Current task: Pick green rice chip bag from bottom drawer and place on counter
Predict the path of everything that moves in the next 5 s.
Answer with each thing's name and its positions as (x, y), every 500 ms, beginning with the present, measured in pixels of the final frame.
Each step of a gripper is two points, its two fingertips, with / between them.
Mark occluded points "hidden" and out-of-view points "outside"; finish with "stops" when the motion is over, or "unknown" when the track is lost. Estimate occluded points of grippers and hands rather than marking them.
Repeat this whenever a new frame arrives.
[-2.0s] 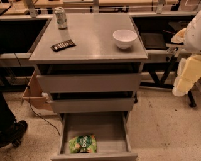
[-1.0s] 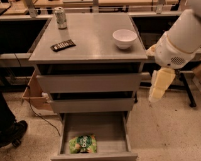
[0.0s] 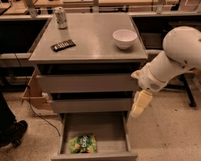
robot gripper: (134, 116)/(132, 75) (125, 124)/(124, 86) (116, 133)/(117, 97) (105, 136)/(108, 103) (95, 138)/(99, 109) (92, 139)/(97, 110) (85, 142)/(91, 114) (82, 144)/(89, 118) (79, 146)/(87, 121) (77, 147)/(86, 124) (78, 147)/(88, 124)

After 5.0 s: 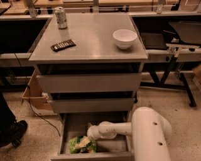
green rice chip bag: (83, 144) (83, 144) (83, 144) (83, 144) (83, 143) (83, 143) (83, 140) (87, 134) (92, 129) (94, 125) (95, 119)
robot gripper: (78, 147)/(88, 124) (80, 149)/(90, 126) (80, 149)/(90, 129) (80, 148)/(88, 132) (79, 143)/(84, 137) (79, 142)/(83, 138) (81, 138)/(82, 136) (87, 132)/(88, 130) (93, 126)/(94, 124) (95, 123)/(96, 120) (96, 118)/(98, 114)

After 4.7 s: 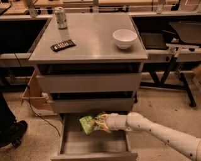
green rice chip bag: (95, 124) (96, 117) (97, 111) (100, 102) (104, 87) (106, 75) (104, 68) (101, 63) (95, 55) (88, 45) (84, 42)
robot gripper: (95, 121)/(96, 118) (97, 116)/(99, 112) (99, 110)/(101, 106) (103, 101)/(105, 97) (108, 88)/(111, 83) (111, 76)/(114, 70) (110, 70)/(113, 64) (108, 64)/(111, 58) (101, 57)/(103, 50) (92, 47)/(94, 41) (87, 44)/(89, 38)

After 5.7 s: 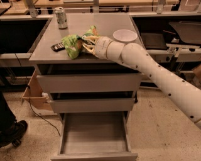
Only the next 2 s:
robot gripper: (83, 44)/(84, 38) (80, 49)/(86, 34) (80, 57)/(91, 27) (87, 63)/(103, 21) (102, 61)/(125, 16)

